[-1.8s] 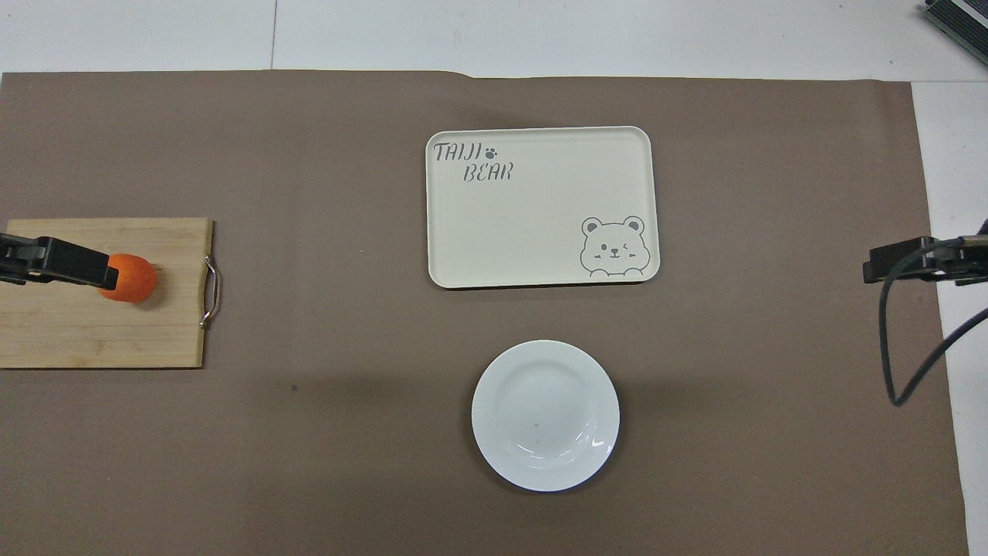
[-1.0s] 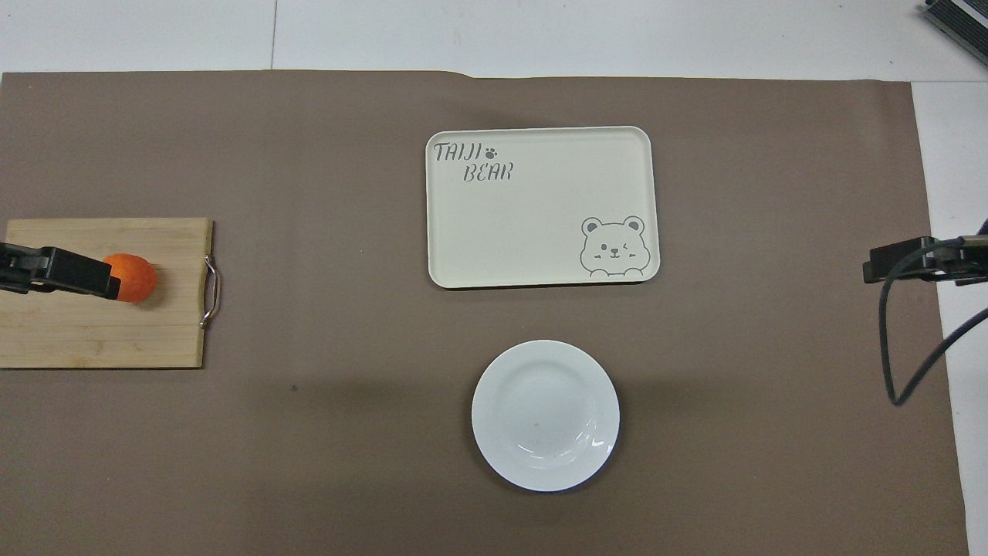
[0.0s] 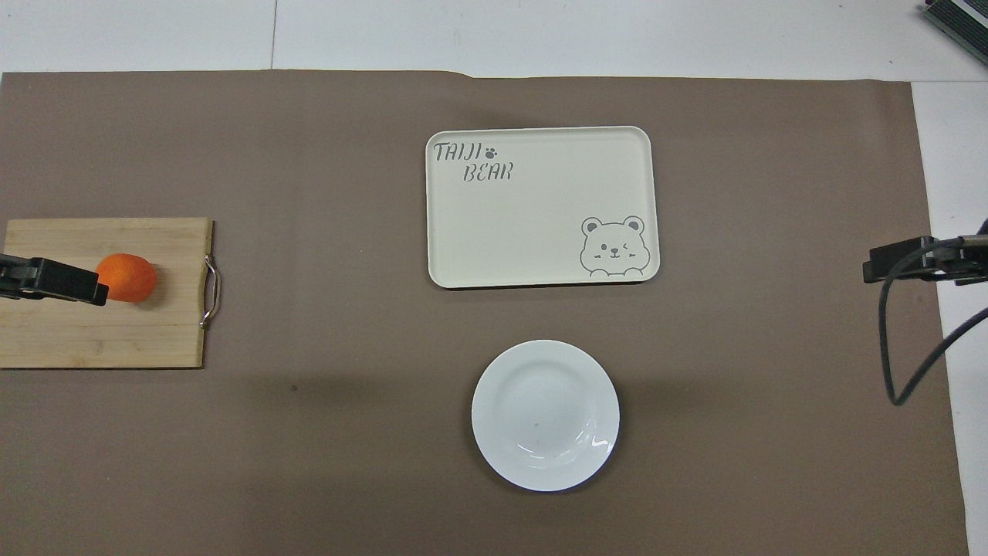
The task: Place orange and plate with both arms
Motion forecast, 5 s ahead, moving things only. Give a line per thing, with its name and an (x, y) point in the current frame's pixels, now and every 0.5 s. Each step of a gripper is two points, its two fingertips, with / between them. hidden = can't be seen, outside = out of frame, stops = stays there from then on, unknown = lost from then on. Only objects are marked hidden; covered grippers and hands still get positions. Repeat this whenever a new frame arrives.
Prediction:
orange: (127, 278) (127, 278) (127, 278) (123, 277) (115, 275) (103, 270) (100, 270) (209, 278) hidden hidden hidden
robot's left gripper: (97, 294)/(17, 290) (84, 293)/(14, 284) (124, 294)/(64, 284) (140, 282)/(86, 273) (142, 283)/(100, 276) (130, 273)/(84, 271) (133, 272)/(79, 274) (243, 277)/(188, 284) (366, 310)/(311, 321) (497, 373)/(446, 386) (564, 400)/(520, 413)

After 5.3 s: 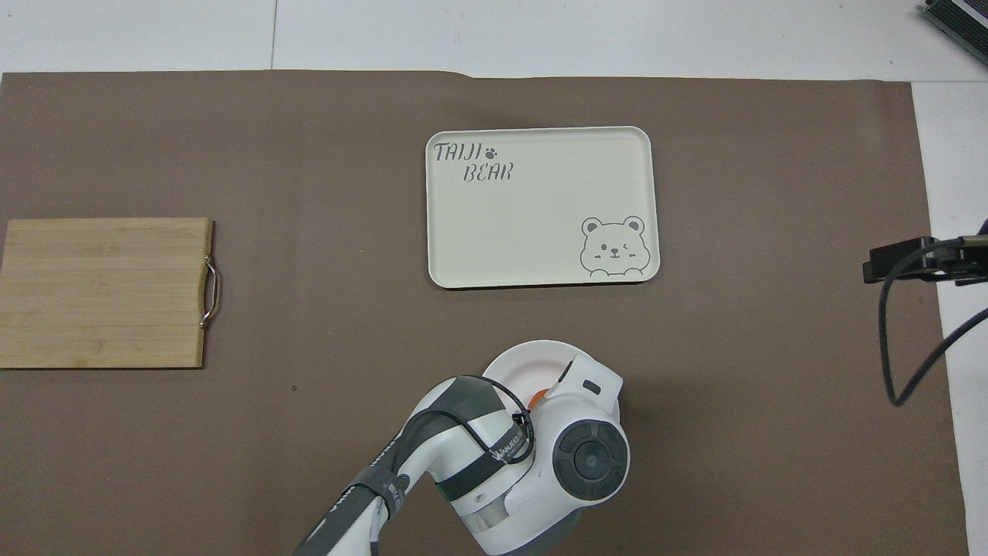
robot's left gripper: (575, 398)/(521, 414) (515, 336)/(454, 353) (389, 272)/(316, 283) (242, 250)/(167, 249) (129, 258)/(43, 253) (108, 260)/(20, 257) stops
robot's right gripper: (957, 275)/(872, 273) (957, 275)/(872, 273) (957, 275)/(872, 273) (947, 281)/(863, 278) (929, 296)/(848, 294) (852, 298)/(784, 299) (776, 309)/(715, 311) (719, 300)/(663, 301) (660, 306)/(612, 306) (629, 352)/(595, 357) (618, 383)/(587, 385)

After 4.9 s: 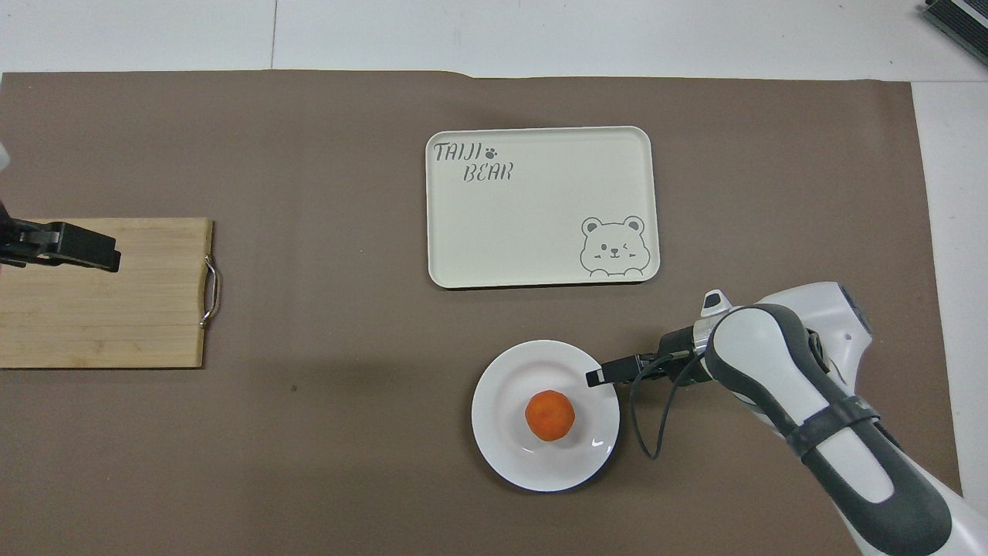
orange: (550, 415) (550, 415) (536, 413) (513, 376) (497, 351) (486, 275) (485, 199) (501, 177) (506, 188) stops
white round plate: (545, 415) (545, 415) (537, 415) (535, 409) (526, 379) (513, 306) (513, 228) (530, 199) stops
robot's right gripper: (622, 377)/(590, 380) (615, 393)/(586, 394) (592, 397)/(587, 397) (590, 388)/(587, 389) (579, 356)/(577, 356) (567, 286)/(564, 286) (569, 212)/(567, 211) (577, 187)/(575, 186) (589, 190)/(587, 190) (589, 198)/(581, 195) (630, 190)/(596, 182)

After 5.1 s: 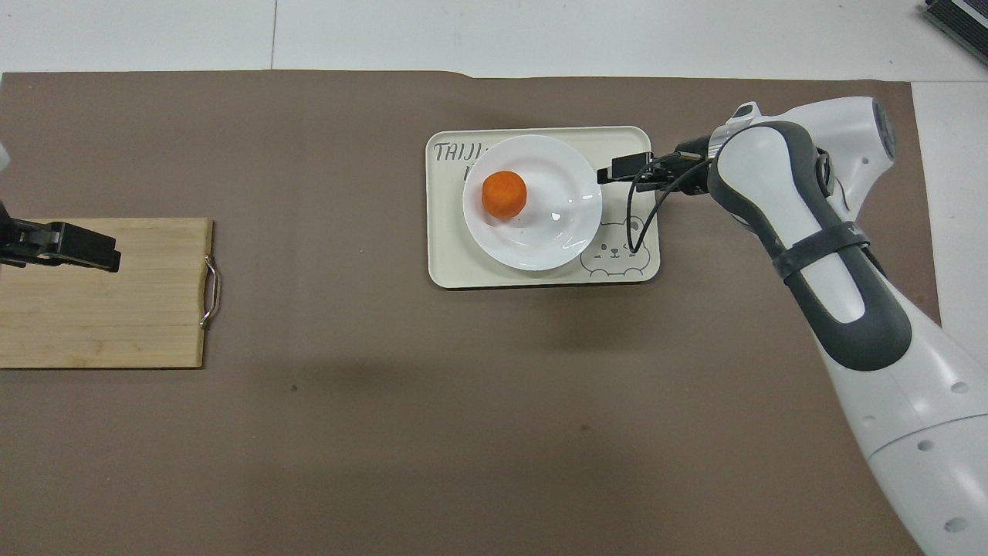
robot's right gripper: (637, 185)/(602, 178) (711, 171)/(655, 168) (840, 182)/(772, 178) (941, 221)/(861, 214) outside/(921, 261) outside/(918, 269) outside/(922, 271) outside/(915, 281) outside/(923, 269) stops

